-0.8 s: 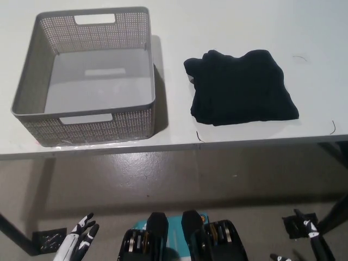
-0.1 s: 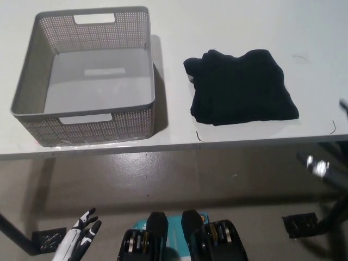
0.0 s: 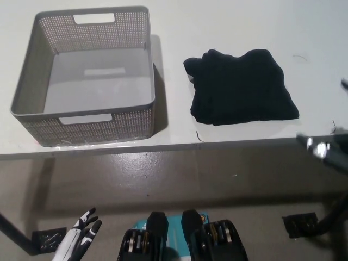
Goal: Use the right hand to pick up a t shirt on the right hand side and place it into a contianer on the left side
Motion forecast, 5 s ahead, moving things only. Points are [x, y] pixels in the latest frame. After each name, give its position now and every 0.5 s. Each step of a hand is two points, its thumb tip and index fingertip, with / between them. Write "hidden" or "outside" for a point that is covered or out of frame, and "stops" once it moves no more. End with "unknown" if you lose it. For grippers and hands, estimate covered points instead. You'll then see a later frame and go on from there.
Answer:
black folded t-shirt: [240, 88] [240, 88] [240, 88] [240, 88] [240, 88] [240, 88] [240, 88] [240, 88] [240, 88] [241, 88] [248, 89]
left robot hand: [100, 221]/[95, 209] [101, 222]/[95, 209] [101, 221]/[95, 208] [102, 220]/[96, 206] [103, 217]/[97, 203] [104, 214]/[99, 200] [105, 210]/[100, 196] [106, 206]/[101, 191] [107, 204]/[102, 190] stops
right robot hand: [298, 137]/[343, 82] [286, 106]/[326, 52] [271, 111]/[304, 60] [256, 113]/[284, 66] [244, 112]/[271, 67] [232, 118]/[258, 73] [226, 122]/[250, 76] [229, 125]/[253, 82] [231, 126]/[257, 84] [243, 113]/[259, 85] [258, 111]/[271, 86]

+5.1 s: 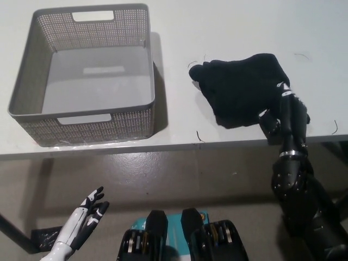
black folded t-shirt: [250, 90] [236, 26] [202, 0] [133, 3] [97, 37] [99, 72] [102, 78] [101, 76] [89, 69] [86, 72] [88, 72]
left robot hand: [107, 203]/[102, 188] [107, 203]/[102, 189] [112, 206]/[106, 191] [126, 211]/[119, 196] [142, 212]/[137, 196] [146, 212]/[141, 197] [146, 212]/[140, 195] [144, 211]/[138, 194] [139, 209]/[132, 194] [122, 209]/[115, 196] [115, 212]/[109, 200]
right robot hand: [260, 111]/[274, 86] [256, 34]/[274, 25] [229, 1]/[249, 0] [159, 4]/[172, 0] [120, 32]/[122, 3] [103, 59]/[107, 15] [106, 60]/[108, 9] [148, 37]/[153, 2] [214, 76]/[221, 4] [287, 199]/[308, 139] [301, 251]/[325, 201]

